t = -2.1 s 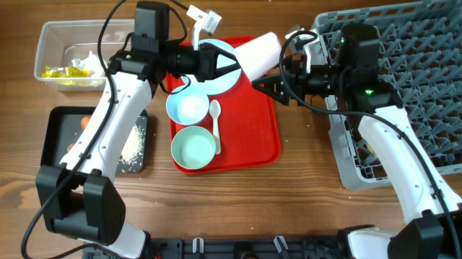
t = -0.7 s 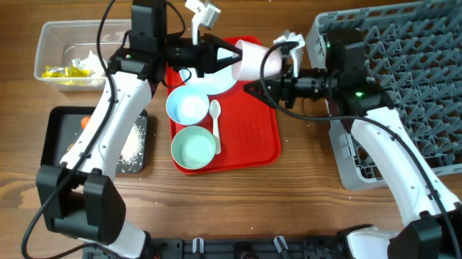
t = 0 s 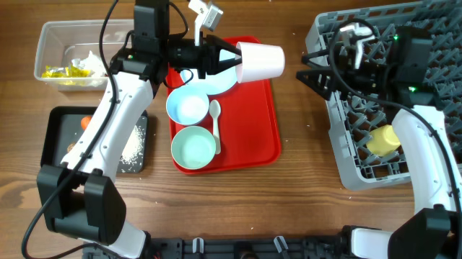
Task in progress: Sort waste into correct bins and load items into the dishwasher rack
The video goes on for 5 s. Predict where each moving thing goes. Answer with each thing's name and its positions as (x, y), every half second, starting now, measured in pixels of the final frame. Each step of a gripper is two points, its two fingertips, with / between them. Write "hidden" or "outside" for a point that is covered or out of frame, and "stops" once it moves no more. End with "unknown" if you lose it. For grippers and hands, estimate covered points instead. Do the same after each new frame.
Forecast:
pale pink cup: (260, 62) (271, 74) (269, 70) (306, 61) (354, 67) (422, 118) (439, 137) (434, 149) (429, 155) (429, 155) hidden
light blue plate: (210, 67) (210, 67) (210, 67) (210, 67) (210, 67) (210, 67) (210, 67) (210, 67) (210, 67) (210, 67) (274, 36)
robot's left gripper: (247, 56)/(247, 56) (260, 69)/(260, 69) (261, 66)/(262, 73) (257, 63)/(259, 71) (227, 75)/(242, 78) (224, 77)/(242, 80) (223, 77)/(242, 81) (221, 78)/(242, 82) (185, 71)/(209, 70) (148, 82)/(179, 71) (148, 84)/(178, 73)
robot's right gripper: (296, 75)/(301, 60) (276, 90)/(273, 57) (274, 83)/(271, 64) (312, 63)/(316, 50) (354, 67)/(375, 74) (434, 109)/(455, 126) (440, 123)/(459, 141) (429, 128)/(458, 158) (322, 41)/(358, 48) (225, 65)/(241, 68) (237, 74)/(237, 74)

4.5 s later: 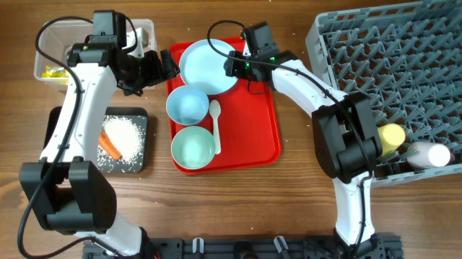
light blue plate: (210, 67) (278, 34) (345, 4) (391, 18) (397, 36) (400, 35) stops
light blue bowl: (188, 105) (188, 107) (188, 108) (188, 108) (188, 108) (188, 108) (188, 108) (261, 43) (363, 25) (361, 30) hidden
robot's right gripper: (226, 65)/(241, 68) (237, 74)/(238, 74) outside (440, 1)/(440, 1) (389, 24)/(434, 22) (205, 102)/(229, 101) (206, 103)/(213, 103) (259, 63)/(259, 63) (389, 10)/(389, 10) (367, 23)/(367, 22) (331, 39)/(360, 22)

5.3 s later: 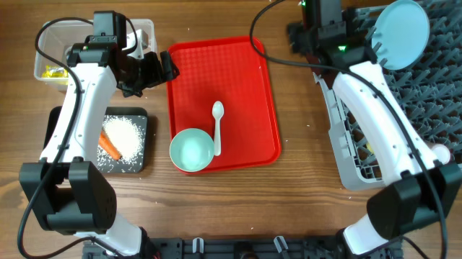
mint green bowl: (192, 150) (192, 150) (192, 150) (192, 150) (191, 150) (200, 138) (222, 106) (263, 74) (339, 76) (393, 84) (392, 86)
robot's left gripper: (147, 84)/(178, 73) (147, 84)/(178, 73) (147, 81)/(178, 70) (87, 84)/(119, 67) (70, 91)/(101, 70) stops
robot's right gripper: (302, 29)/(343, 18) (225, 96)/(257, 94) (207, 115)/(238, 115) (198, 119)/(229, 118) (191, 138)/(215, 136) (203, 138)/(210, 138) (208, 136)/(208, 136) (291, 71)/(291, 71) (393, 58)/(394, 58) (391, 75)/(392, 75) (395, 74)/(395, 74)

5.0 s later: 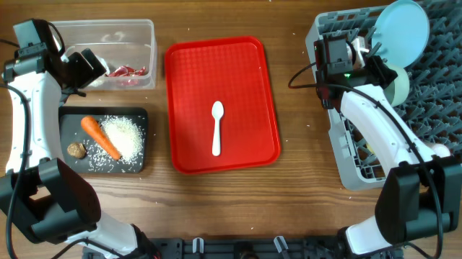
mint green bowl: (392, 86) (373, 94) (361, 101) (356, 104) stops
white plastic spoon: (217, 127) (217, 127) (217, 127) (217, 127) (218, 126) (220, 119) (248, 106) (350, 85) (423, 106) (430, 129) (429, 130)
robot's right gripper: (395, 74)/(395, 74) (367, 83)/(368, 82) (323, 67)/(358, 52) (201, 113)/(229, 107) (200, 129)/(223, 127) (210, 121)/(212, 121) (236, 85)/(237, 85) (356, 73)/(357, 73) (447, 100)/(447, 101) (442, 89)/(459, 120) (300, 73)/(338, 70)

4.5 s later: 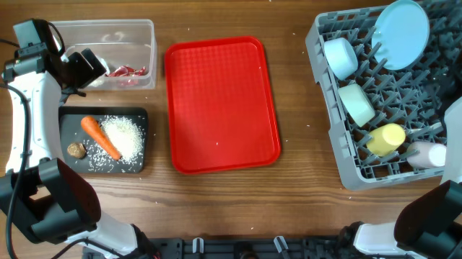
robot's left gripper: (70, 91)/(101, 70) (70, 91)/(101, 70) (70, 91)/(101, 70) (70, 91)/(101, 69) (71, 91)/(101, 70) (71, 91)/(101, 70) (85, 56)/(128, 42) (109, 106)/(147, 103) (123, 138)/(158, 137) stops
robot's right gripper: (442, 89)/(459, 120) (300, 73)/(338, 70) (298, 72)/(337, 66) (303, 125)/(341, 110) (302, 144)/(338, 130) stops

